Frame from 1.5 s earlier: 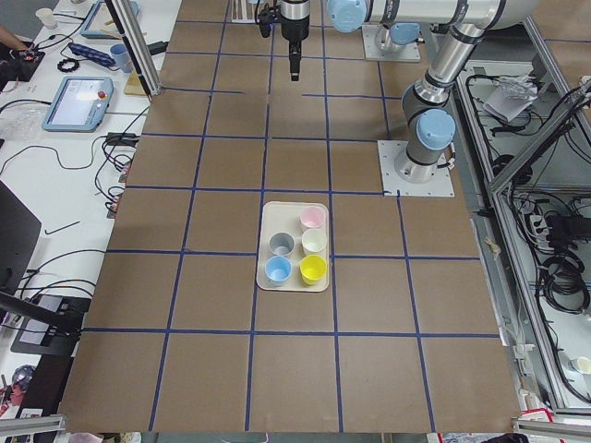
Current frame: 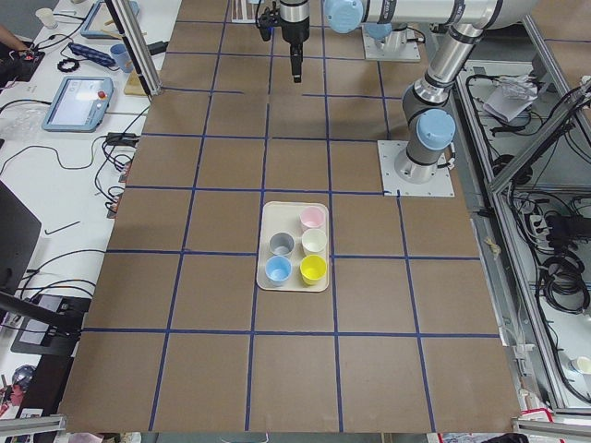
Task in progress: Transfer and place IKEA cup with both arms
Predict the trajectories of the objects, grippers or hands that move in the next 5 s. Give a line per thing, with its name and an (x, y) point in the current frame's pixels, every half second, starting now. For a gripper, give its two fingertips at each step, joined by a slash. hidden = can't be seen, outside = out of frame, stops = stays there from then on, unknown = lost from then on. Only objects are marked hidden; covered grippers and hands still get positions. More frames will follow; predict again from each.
robot's left gripper: (298, 83)/(298, 65) (298, 85)/(298, 67) (298, 86)/(298, 67) (297, 86)/(297, 67) (297, 85)/(297, 67) (297, 85)/(296, 66) (296, 85)/(296, 66) (296, 85)/(296, 66) (296, 85)/(296, 66) (294, 79)/(293, 59) (288, 62)/(285, 35)

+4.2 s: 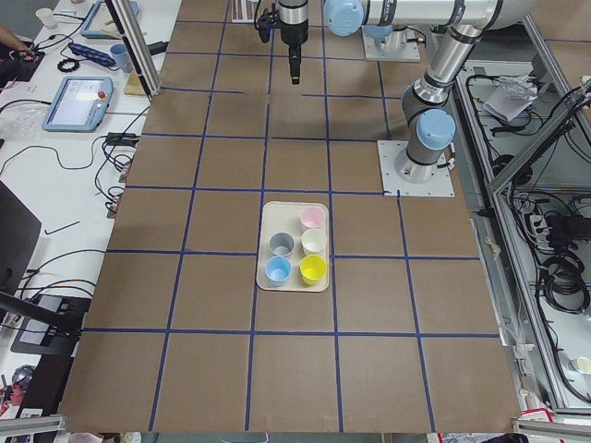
robot's left gripper: (296, 85)/(296, 66) (292, 73)/(292, 50) (285, 60)/(282, 32) (279, 41)/(274, 10) (280, 25)/outside (277, 13)/outside (269, 15)/outside (266, 3)/outside (269, 7)/outside (273, 3)/outside outside
robot's right gripper: outside outside outside outside outside outside outside outside/(279, 1) outside outside outside

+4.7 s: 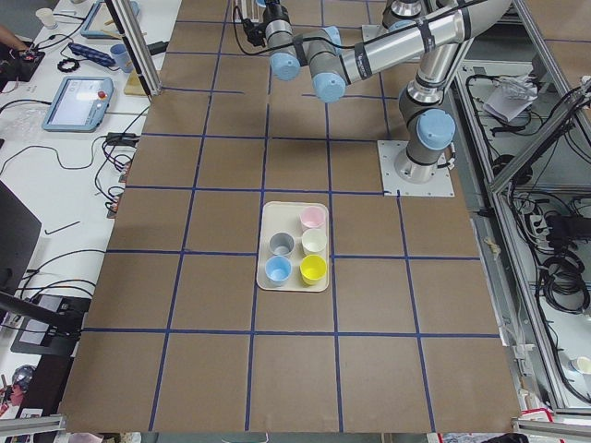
light blue cup: (269, 0) (272, 0) (276, 0) (279, 0) (278, 0) (276, 6) (271, 27) (265, 48) (264, 73) (271, 108) (271, 138)
robot's left gripper: outside outside outside outside outside outside (260, 15)/(260, 13) (254, 42)/(253, 41) (255, 67)/(254, 66) (270, 101)/(270, 100) (284, 141)/(284, 140)

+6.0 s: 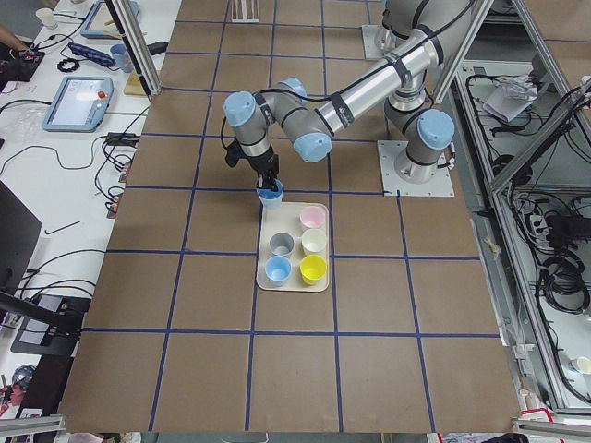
light blue cup: (271, 195) (271, 203) (271, 210) (272, 215) (275, 217) stops
robot's left gripper: (276, 192)/(277, 190) (276, 205)/(277, 203) (276, 209)/(276, 208) (278, 210)/(279, 209) (280, 212)/(280, 211) (281, 214)/(282, 210) (280, 222)/(286, 202) (270, 195)/(275, 171) (260, 127)/(263, 105) (278, 79)/(280, 60) (297, 78)/(298, 60)

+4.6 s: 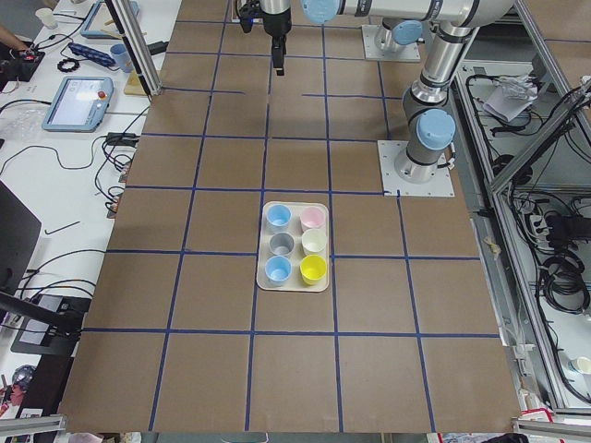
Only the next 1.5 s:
robot's left gripper: (280, 77)/(282, 58) (299, 79)/(300, 60) (305, 80)/(306, 61) (303, 81)/(304, 62)

